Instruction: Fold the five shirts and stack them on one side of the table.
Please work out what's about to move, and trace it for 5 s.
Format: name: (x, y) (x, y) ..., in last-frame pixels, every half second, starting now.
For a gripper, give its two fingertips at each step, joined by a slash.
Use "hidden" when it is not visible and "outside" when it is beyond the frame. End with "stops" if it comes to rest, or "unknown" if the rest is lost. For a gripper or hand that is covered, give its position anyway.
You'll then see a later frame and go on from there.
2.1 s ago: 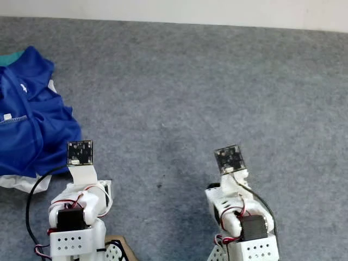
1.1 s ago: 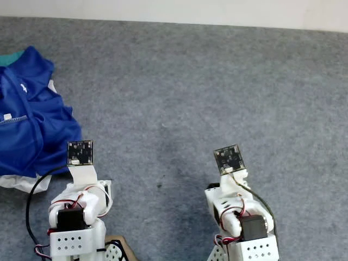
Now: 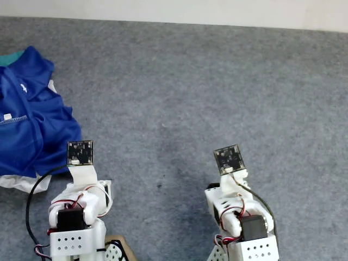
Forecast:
right gripper: (217, 184)/(212, 185) (217, 184)/(212, 185) (217, 184)/(212, 185) (217, 184)/(212, 185) (218, 183)/(213, 184) (220, 183)/(214, 184) (223, 182)/(217, 183) (229, 182)/(224, 182) (233, 182)/(227, 182) stops

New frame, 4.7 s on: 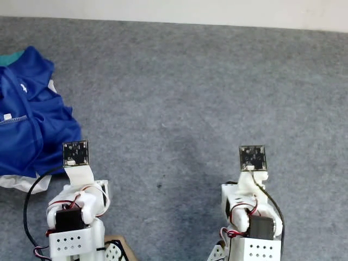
left gripper: (95, 184)/(100, 184) (95, 184)/(100, 184) (95, 184)/(100, 184) (95, 184)/(100, 184) (89, 167)/(95, 166) (84, 161)/(89, 160) (71, 157)/(76, 156) (38, 148)/(55, 144) (10, 136)/(40, 129) outside outside
right gripper: (234, 182)/(229, 182) (234, 182)/(229, 182) (234, 182)/(229, 182) (234, 182)/(229, 182) (237, 180)/(229, 180) (239, 168)/(231, 169) (241, 158)/(232, 159) (226, 150)/(217, 152) (205, 136)/(198, 139) (194, 133)/(187, 136) (192, 128)/(185, 132)

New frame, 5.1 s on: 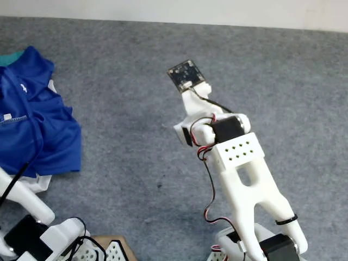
blue shirt: (32, 121) (32, 121) (32, 120) (32, 119) (35, 118) (58, 116) (107, 114) (129, 116) (133, 120) (137, 124) (138, 124)
left gripper: outside outside outside outside outside (86, 78)/(90, 78) (167, 95)/(172, 95) (173, 97)/(187, 95) (127, 89)/(157, 82) (82, 82)/(127, 69) (86, 88)/(130, 78)
right gripper: (192, 127)/(184, 131) (191, 122)/(183, 126) (191, 121)/(183, 125) (191, 121)/(183, 125) (192, 122)/(184, 126) (208, 126)/(199, 128) (247, 129)/(235, 129) (248, 136)/(233, 136) (225, 145)/(208, 148) (202, 154)/(182, 160) (199, 152)/(179, 158)

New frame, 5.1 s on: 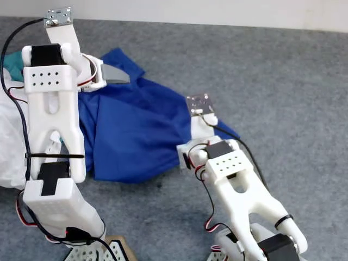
blue shirt: (139, 124) (139, 124) (139, 124) (138, 123) (135, 121) (142, 121) (144, 123) (144, 124) (144, 124) (146, 118) (152, 103)
left gripper: (87, 90)/(130, 79) (89, 91)/(130, 81) (89, 91)/(130, 80) (88, 90)/(130, 79) (91, 84)/(133, 73) (110, 77)/(151, 71) (117, 64)/(142, 60) (127, 61)/(144, 59) (132, 70)/(140, 69) (131, 55)/(135, 55) (129, 10)/(134, 10)
right gripper: (199, 151)/(179, 157) (197, 150)/(178, 156) (190, 158)/(180, 162) (190, 155)/(186, 156) (213, 138)/(209, 139) (239, 137)/(235, 136) (231, 143)/(226, 143) (225, 145)/(221, 145) (223, 146)/(219, 146) (233, 136)/(228, 136) (258, 110)/(253, 110)

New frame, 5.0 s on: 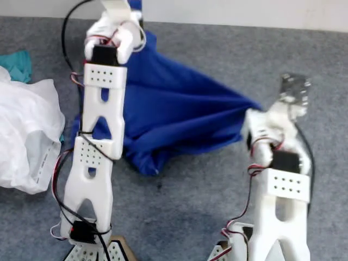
blue shirt: (152, 103) (182, 64) (166, 42) (154, 77) (153, 80) (156, 70) (146, 94) stops
left gripper: (129, 10)/(134, 10) outside outside (66, 8)/(71, 8) outside outside (88, 18)/(114, 10) (82, 52)/(98, 48) (82, 70)/(96, 67) (85, 98)/(100, 97) (93, 119)/(108, 118)
right gripper: (258, 110)/(253, 110) (309, 48)/(303, 47) (325, 0)/(320, 0) (289, 44)/(284, 43) (276, 45)/(271, 44) (278, 30)/(270, 29) (264, 67)/(248, 66) (227, 103)/(207, 106) (205, 127)/(184, 133) (188, 138)/(168, 145) (179, 136)/(160, 143)

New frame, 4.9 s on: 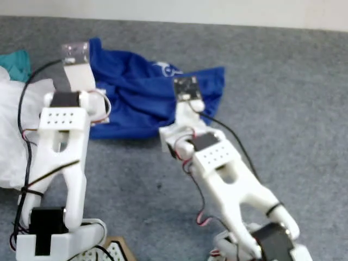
blue shirt: (146, 94) (146, 94) (146, 94) (146, 93) (146, 92) (149, 93) (152, 93) stops
left gripper: (92, 117)/(108, 116) (95, 123)/(110, 122) (101, 126)/(111, 126) (107, 127)/(111, 127) stops
right gripper: (181, 138)/(162, 145) (175, 132)/(155, 139) (172, 126)/(157, 131) (168, 126)/(163, 127) (175, 119)/(170, 120) (204, 113)/(199, 113) (235, 107)/(230, 106) (269, 106)/(262, 105) (219, 122)/(204, 123) (207, 126)/(191, 128) (207, 123)/(202, 124)

